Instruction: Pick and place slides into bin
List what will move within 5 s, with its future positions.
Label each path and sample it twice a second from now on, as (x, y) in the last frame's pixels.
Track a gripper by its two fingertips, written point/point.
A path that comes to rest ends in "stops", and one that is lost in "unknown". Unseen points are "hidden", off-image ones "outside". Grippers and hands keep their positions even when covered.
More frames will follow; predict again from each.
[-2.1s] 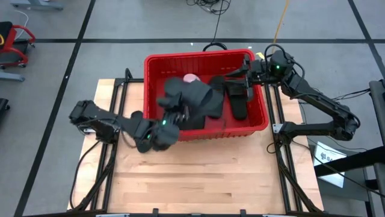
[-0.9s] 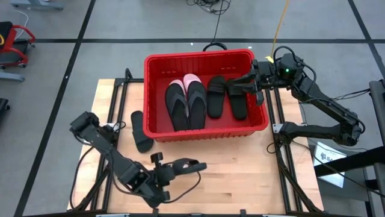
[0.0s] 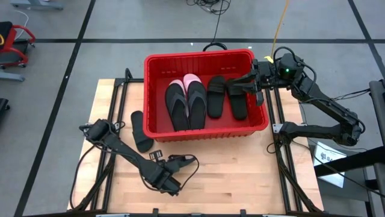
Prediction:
large black slide sandal: (176, 166) (175, 176) (177, 178) (180, 177) (184, 177) (189, 176) (192, 175) stops
robot's left gripper: (162, 166)/(163, 170) (159, 174)/(161, 183) (148, 162)/(151, 170) (143, 164)/(147, 171) (157, 174)/(160, 182) (168, 175)/(171, 183) (162, 157)/(166, 165) (161, 154)/(164, 163) (160, 155)/(163, 164) (160, 157)/(162, 166) (160, 158)/(162, 167)
robot's right gripper: (234, 84)/(234, 81) (234, 84)/(234, 81) (234, 85)/(234, 81) (234, 85)/(234, 81) (234, 85)/(234, 81) (237, 94)/(236, 91) (240, 132)/(240, 132) (239, 171)/(239, 171) (231, 178)/(231, 178) (221, 176)/(221, 174) (213, 179)/(212, 174)

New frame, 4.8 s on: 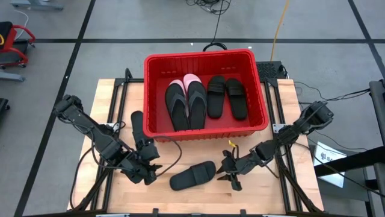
large black slide sandal: (192, 175) (192, 175) (192, 175) (192, 175) (192, 176) (192, 176) (195, 176) (204, 175) (212, 174) (219, 163) (223, 125)
robot's left gripper: (160, 157)/(162, 166) (159, 158)/(162, 167) (159, 159)/(161, 168) (159, 159)/(161, 168) (160, 159)/(162, 168) (160, 159)/(162, 168) (160, 159)/(162, 168) (160, 159)/(162, 168) (160, 159)/(162, 168) (162, 155)/(164, 164) (165, 151)/(168, 159)
robot's right gripper: (217, 180)/(216, 175) (211, 182)/(210, 177) (209, 183)/(208, 178) (207, 180)/(206, 175) (205, 182)/(204, 177) (204, 181)/(204, 180) (204, 180)/(204, 180) (213, 175)/(213, 175) (228, 177)/(228, 177) (238, 171)/(238, 171) (240, 131)/(240, 131)

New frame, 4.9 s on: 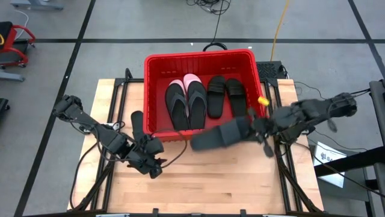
large black slide sandal: (222, 134) (226, 91) (234, 103) (238, 109) (238, 107) (238, 105) (238, 103) (239, 103) (238, 101) (236, 98) (236, 98)
robot's left gripper: (164, 152)/(167, 160) (176, 144)/(179, 152) (175, 133)/(177, 142) (175, 132)/(177, 142) (175, 133)/(177, 142) (175, 133)/(177, 142) (175, 133)/(177, 142) (175, 133)/(177, 142) (175, 134)/(177, 143) stops
robot's right gripper: (239, 142)/(239, 142) (238, 100)/(238, 100) (244, 109)/(244, 109) (249, 111)/(249, 111) (250, 99)/(250, 99) (249, 90)/(249, 90) (252, 94)/(252, 94) (253, 95)/(253, 95) (252, 90)/(252, 90) (244, 85)/(244, 85) (245, 82)/(244, 82)

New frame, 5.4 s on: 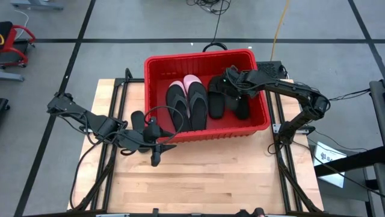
robot's right gripper: (241, 81)/(239, 78) (237, 82)/(236, 77) (231, 87)/(231, 82) (230, 82)/(231, 77) (229, 78)/(229, 76) (231, 75)/(231, 75) (236, 83)/(236, 83) (239, 89)/(239, 89) (239, 91)/(239, 87) stops

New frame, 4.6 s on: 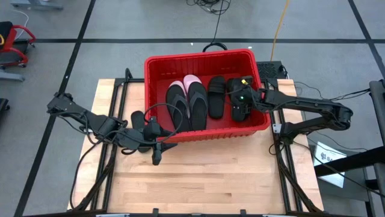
robot's left gripper: (176, 135)/(178, 144) (176, 135)/(177, 144) (155, 139)/(159, 146) (130, 136)/(136, 140) (123, 133)/(130, 134) (128, 135)/(134, 134) (131, 128)/(138, 127) (128, 128)/(135, 125) (132, 127)/(139, 126) (133, 122)/(139, 124) (136, 124)/(140, 129)

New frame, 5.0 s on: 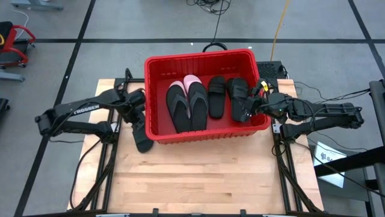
black slide sandal: (141, 131) (141, 131) (141, 134) (141, 135) (141, 136) (139, 133) (136, 127) (135, 113) (130, 98) (138, 82) (167, 65)
robot's left gripper: (136, 124)/(140, 129) (138, 128)/(142, 132) (138, 131)/(141, 136) (139, 133)/(141, 137) (139, 136)/(139, 136) (139, 136)/(139, 136) (137, 130)/(137, 130) (138, 117)/(138, 117) (132, 100)/(132, 100) (139, 85)/(139, 85) (170, 68)/(170, 68)

